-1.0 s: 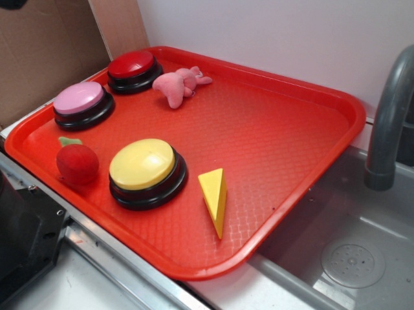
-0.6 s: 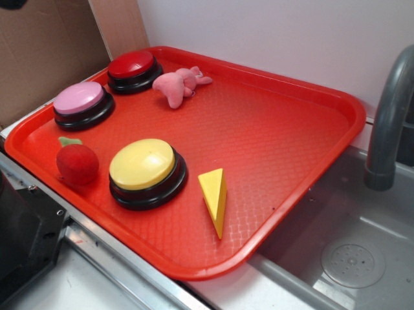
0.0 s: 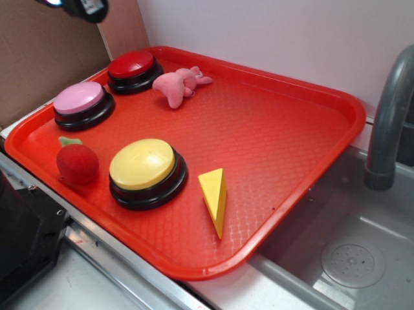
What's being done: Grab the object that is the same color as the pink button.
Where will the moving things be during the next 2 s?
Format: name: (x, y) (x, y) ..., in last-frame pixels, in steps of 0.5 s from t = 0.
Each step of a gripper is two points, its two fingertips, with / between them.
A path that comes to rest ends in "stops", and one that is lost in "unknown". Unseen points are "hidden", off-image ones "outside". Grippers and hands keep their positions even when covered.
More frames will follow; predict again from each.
pink plush toy: (180, 85) (180, 85) (180, 85) (182, 84) (171, 82)
robot's right gripper: (67, 12)/(100, 22) (121, 38)/(155, 51) (159, 75)/(190, 86) (175, 88)/(200, 98) (169, 86)/(189, 93)

